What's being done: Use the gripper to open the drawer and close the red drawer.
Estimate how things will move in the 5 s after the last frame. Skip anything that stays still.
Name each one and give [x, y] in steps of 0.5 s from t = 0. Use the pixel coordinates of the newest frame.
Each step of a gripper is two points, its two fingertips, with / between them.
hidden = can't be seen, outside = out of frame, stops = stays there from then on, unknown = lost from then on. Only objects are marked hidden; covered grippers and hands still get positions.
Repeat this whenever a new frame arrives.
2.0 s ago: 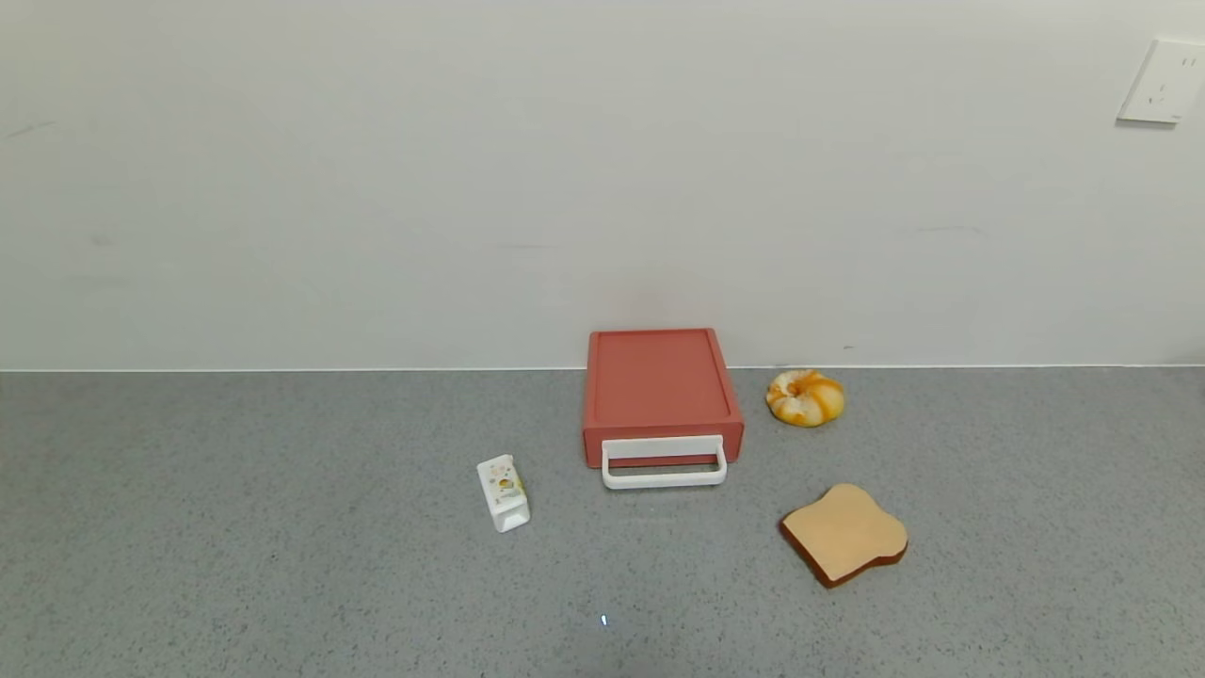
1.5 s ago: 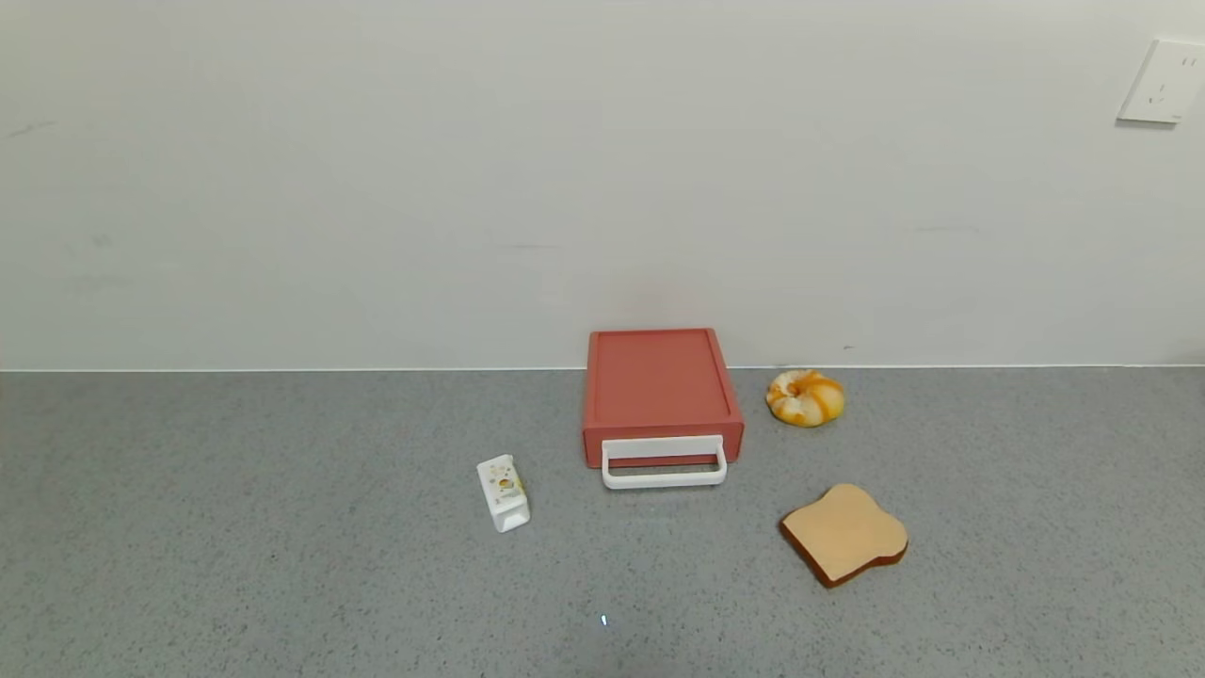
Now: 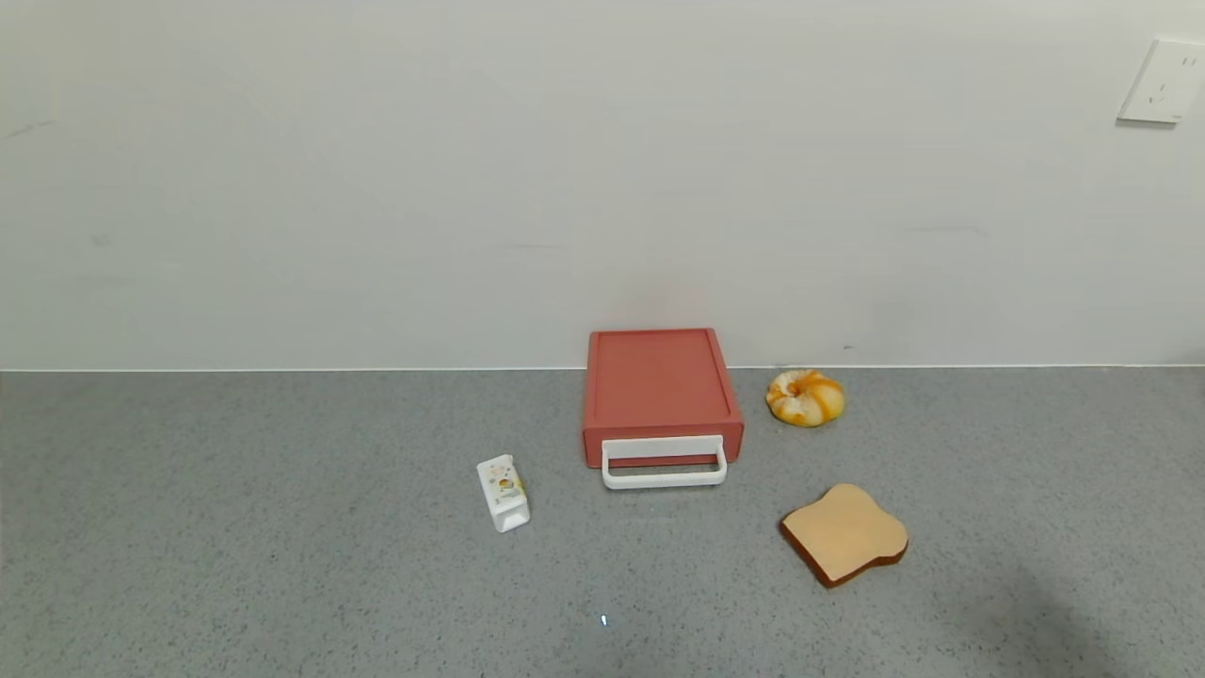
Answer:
robot's right gripper: outside [957, 350]/[1049, 337] [769, 386]/[851, 370] [720, 411]/[757, 401] [700, 411]/[705, 410] [683, 425]/[687, 422] [678, 444]/[681, 441] [663, 456]/[667, 453] stops

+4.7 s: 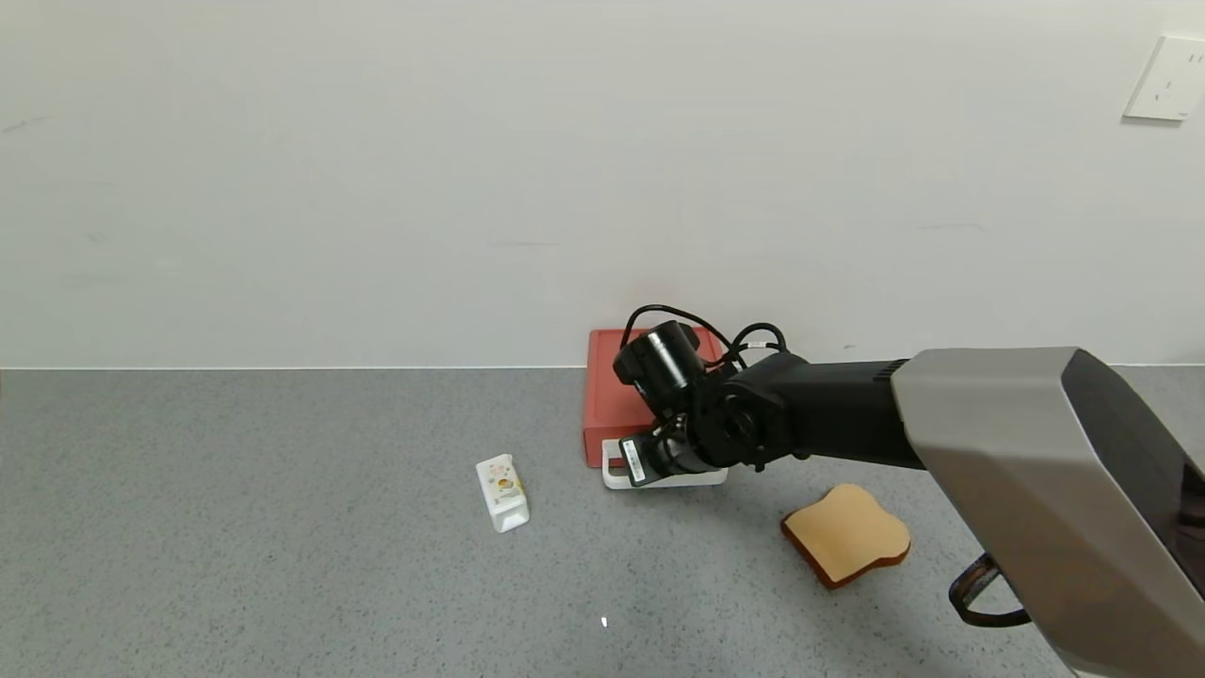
red drawer with white handle: [661, 405] [661, 405] [661, 406] [663, 417] [664, 431] [666, 444] [668, 460] [670, 479] [672, 495] [674, 507] [674, 519]
robot's right gripper: [654, 455]/[659, 454] [659, 456]/[664, 455] [662, 465]/[666, 464] [659, 484]/[663, 482] [663, 502]/[667, 500] [664, 521]/[668, 519] [667, 539]/[672, 537] [669, 566]/[673, 564] [671, 581]/[676, 579] [672, 600]/[677, 598] [673, 609]/[678, 607]

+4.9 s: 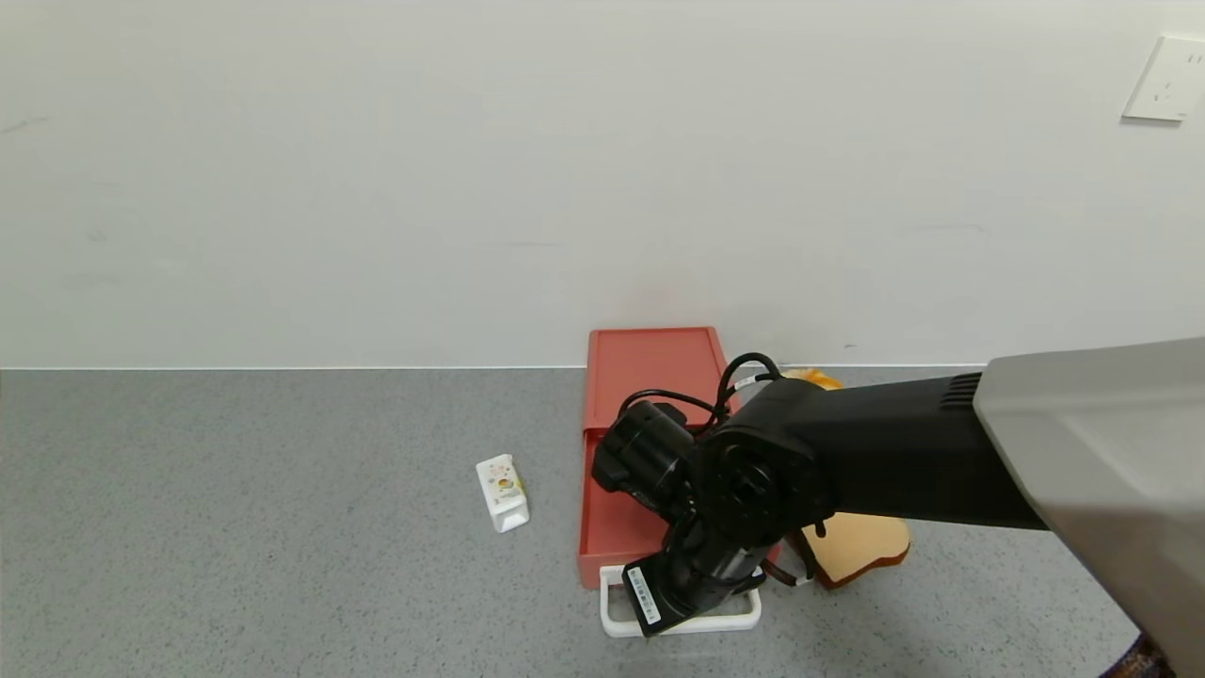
robot's right gripper: [672, 608]/[677, 606] [675, 617]/[681, 614] [673, 621]/[678, 619] [686, 595]/[692, 593] [758, 507]/[762, 504] [839, 437]/[842, 434] [863, 397]/[866, 395] [864, 401]/[868, 400] [862, 405]/[866, 404] [861, 409]/[865, 409] [869, 436]/[874, 436]

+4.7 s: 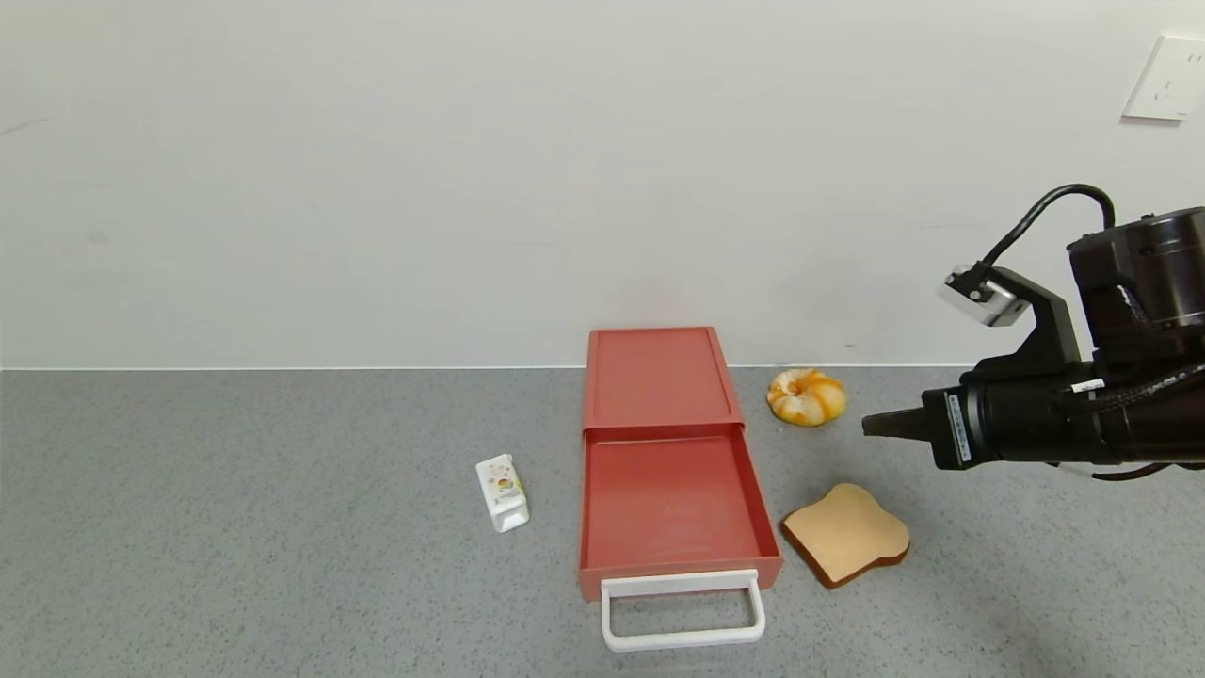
robot's right gripper: [866, 425]/[870, 424] [869, 448]/[874, 448] [843, 474]/[849, 474] [771, 548]/[778, 547] [706, 606]/[712, 603] [669, 619]/[675, 616] [669, 612]/[675, 610] [676, 606]/[682, 604] [673, 606]/[678, 604] [658, 604]/[663, 602] [648, 608]/[653, 607]

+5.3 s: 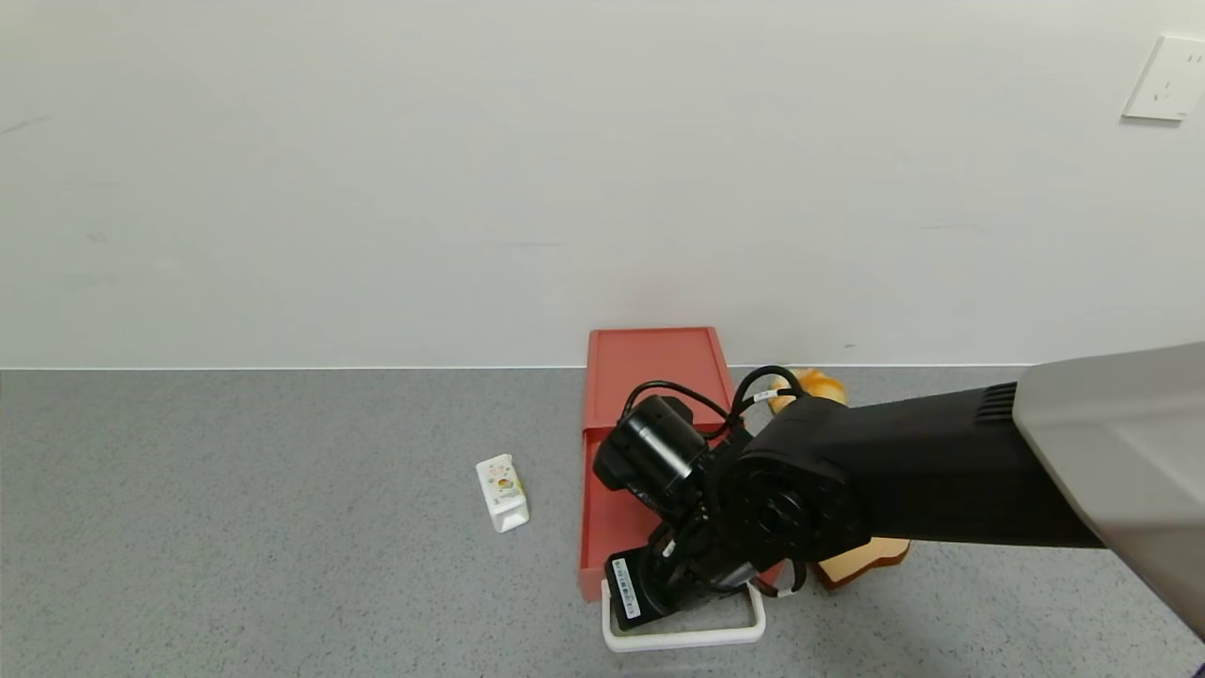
red drawer with white handle: [676, 529] [676, 529] [672, 525] [670, 508] [668, 492] [668, 478] [666, 465] [665, 448] [663, 432] [662, 423] [662, 416]
robot's right gripper: [642, 604]/[648, 602] [639, 604]/[645, 602] [628, 586]/[634, 585] [628, 566]/[633, 565] [639, 549]/[644, 548] [639, 532]/[643, 531] [638, 515]/[643, 514] [639, 495]/[643, 494] [639, 480]/[643, 479] [639, 463]/[643, 462] [636, 455]/[640, 454]

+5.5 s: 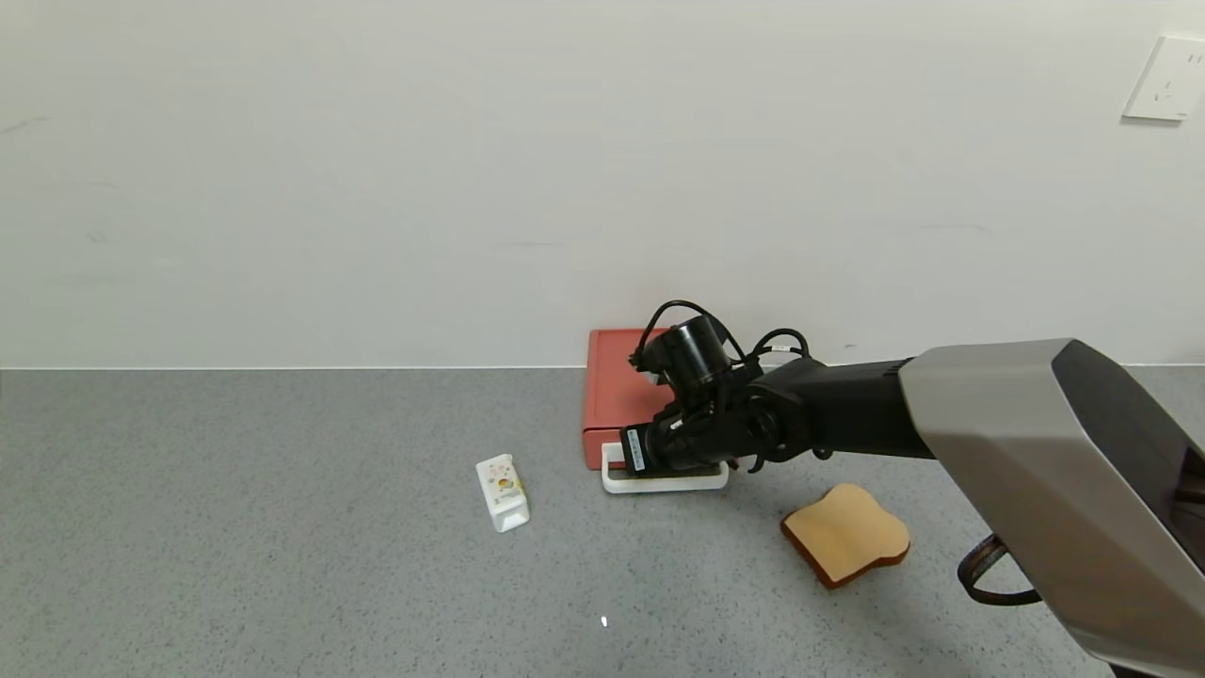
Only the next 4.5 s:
robot's right gripper: [636, 454]/[641, 453] [637, 452]/[640, 451] [648, 441]/[652, 440] [723, 418]/[727, 416] [791, 418]/[809, 410] [819, 438]/[872, 415] [900, 451]/[967, 420] [1046, 487]/[1119, 449] outside outside

